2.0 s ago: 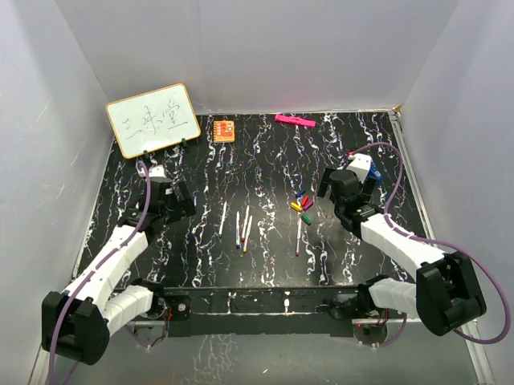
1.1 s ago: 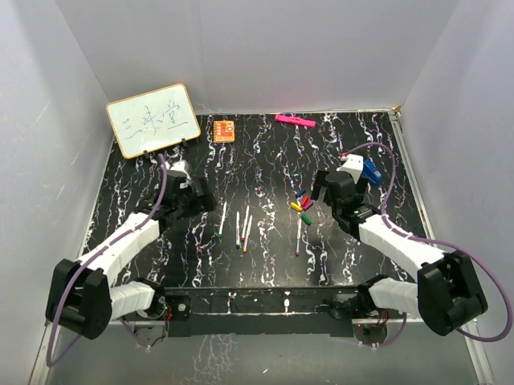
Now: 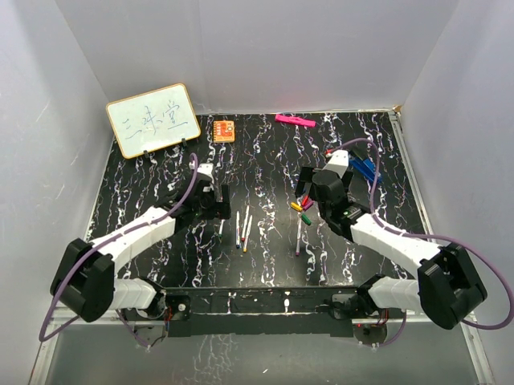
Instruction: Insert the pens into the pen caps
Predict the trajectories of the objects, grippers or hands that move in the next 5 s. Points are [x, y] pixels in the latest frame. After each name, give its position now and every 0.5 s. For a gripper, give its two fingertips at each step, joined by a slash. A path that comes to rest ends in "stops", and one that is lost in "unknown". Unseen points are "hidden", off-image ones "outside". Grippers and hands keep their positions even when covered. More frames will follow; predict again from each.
left gripper: [229, 217]/[226, 186] [228, 227]/[229, 197] [230, 227]/[232, 197] [230, 234]/[233, 199] [210, 220]/[234, 217] [208, 218]/[229, 217] [214, 216]/[224, 216] stops
right gripper: [297, 195]/[341, 198] [305, 194]/[351, 203] [309, 202]/[352, 206] [310, 208]/[342, 211] [309, 209]/[337, 214] [309, 209]/[337, 214] [309, 207]/[338, 212] [310, 207]/[337, 212] [308, 216]/[331, 221] [306, 227]/[323, 233] [303, 229]/[317, 235]

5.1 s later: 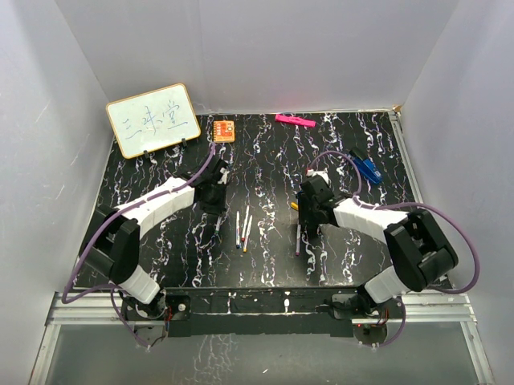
white pen with green end: [220, 217] [221, 217] [221, 217] [221, 217] [222, 217] [239, 207] [256, 197] [267, 190] stops
left gripper: [217, 214]/[224, 213] [218, 214]/[225, 213] [218, 214]/[225, 213] [218, 214]/[225, 213] [219, 213]/[226, 212] [237, 207]/[242, 204] [255, 199]/[258, 197] [267, 194]/[269, 192] [270, 196]/[271, 193] stops
right gripper: [303, 229]/[316, 234] [302, 227]/[312, 231] [303, 227]/[311, 229] [302, 225]/[308, 227] [304, 224]/[309, 225] [294, 199]/[298, 201] [284, 174]/[287, 177] [276, 157]/[280, 160] [275, 159]/[278, 162] [274, 161]/[277, 165] [273, 164]/[276, 168]

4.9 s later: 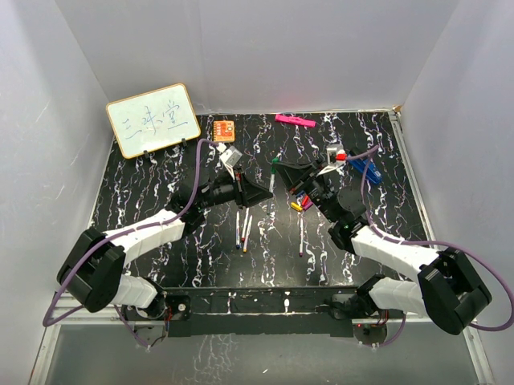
white pen with green end: [271, 192] [270, 192] [270, 193] [269, 195] [266, 194] [254, 195] [224, 177] [224, 186] hidden hidden hidden
green pen cap: [274, 165] [273, 168] [271, 172] [271, 174] [268, 175] [255, 176] [222, 160] hidden hidden hidden hidden
left gripper: [271, 197]/[273, 193] [271, 196]/[272, 193] [271, 197]/[272, 194] [270, 198]/[272, 195] [266, 198]/[268, 195] [255, 200]/[257, 196] [223, 182]/[226, 178] [222, 184]/[227, 183] [219, 189]/[230, 189] [217, 197]/[233, 197] [215, 206]/[236, 206]
right gripper: [273, 164]/[276, 167] [271, 167]/[274, 170] [270, 170]/[273, 173] [270, 172]/[273, 176] [269, 171]/[273, 178] [267, 165]/[278, 190] [279, 158]/[283, 182] [286, 156]/[287, 181] [294, 159]/[293, 182] [303, 163]/[300, 182] [311, 165]/[306, 182]

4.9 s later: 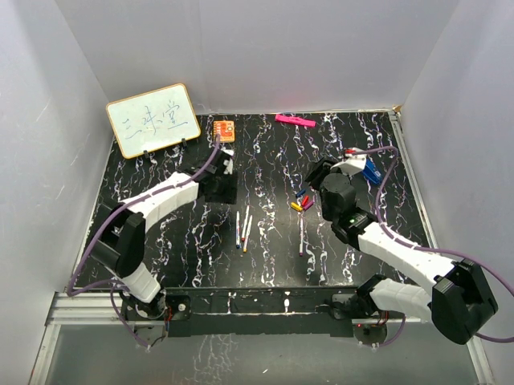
white pen with blue end: [238, 229] [238, 229] [238, 229] [236, 229] [232, 228] [231, 228] [231, 228] [231, 224] [231, 208] [230, 195] [230, 195]
left gripper: [214, 202]/[235, 203] [216, 220]/[238, 221] [221, 229]/[241, 228] [224, 230]/[239, 230] [226, 229]/[235, 230] [226, 229]/[234, 230] [226, 228]/[234, 230] [226, 226]/[233, 228] [225, 218]/[231, 219] [223, 211]/[229, 211] [223, 212]/[229, 212]
right gripper: [311, 165]/[306, 182] [312, 166]/[308, 183] [313, 166]/[308, 183] [313, 166]/[308, 183] [313, 166]/[308, 183] [313, 166]/[309, 183] [313, 167]/[309, 184] [308, 176]/[306, 191] [298, 184]/[304, 194] [292, 190]/[303, 197] [292, 192]/[302, 197]

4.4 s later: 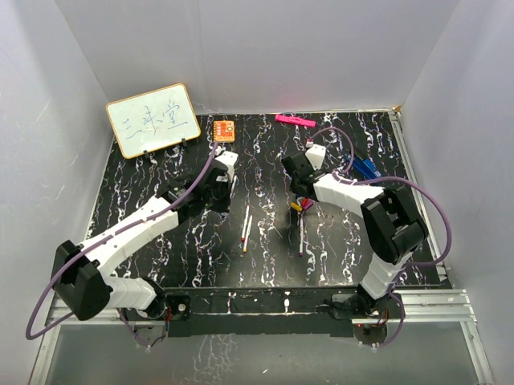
white pen with blue end: [230, 195] [230, 195] [230, 195] [231, 196] [231, 197] [231, 197] [232, 196] [232, 195] [243, 191] [254, 190] [255, 190]
blue pen cap: [300, 193] hidden hidden hidden hidden hidden hidden hidden [290, 156] [286, 152] [285, 156]
left gripper: [223, 211]/[229, 211] [223, 212]/[229, 212] [223, 213]/[228, 213] [222, 213]/[228, 213] [222, 213]/[228, 213] [222, 213]/[228, 213] [223, 213]/[228, 213] [223, 212]/[229, 212] [237, 206]/[242, 203] [250, 202]/[255, 198] [251, 201]/[256, 197]
right gripper: [292, 190]/[304, 197] [292, 192]/[302, 197] [292, 193]/[301, 197] [292, 194]/[301, 196] [293, 193]/[301, 196] [291, 196]/[298, 199] [290, 198]/[296, 200] [289, 198]/[296, 199] [289, 163]/[293, 167] [285, 148]/[289, 152] [285, 151]/[288, 155]

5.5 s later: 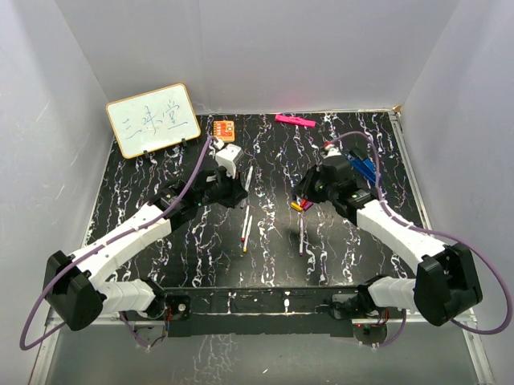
blue pen cap: [295, 195] [284, 224] [280, 229] [272, 229] [272, 229] hidden hidden hidden hidden hidden hidden
right gripper: [293, 191]/[297, 195] [281, 222]/[287, 224] [276, 223]/[284, 225] [275, 221]/[284, 222] [268, 228]/[278, 230] [267, 234]/[276, 234] [267, 234]/[275, 234] [269, 234]/[275, 234] [271, 234]/[277, 234] [273, 235]/[278, 234] [277, 231]/[281, 231]

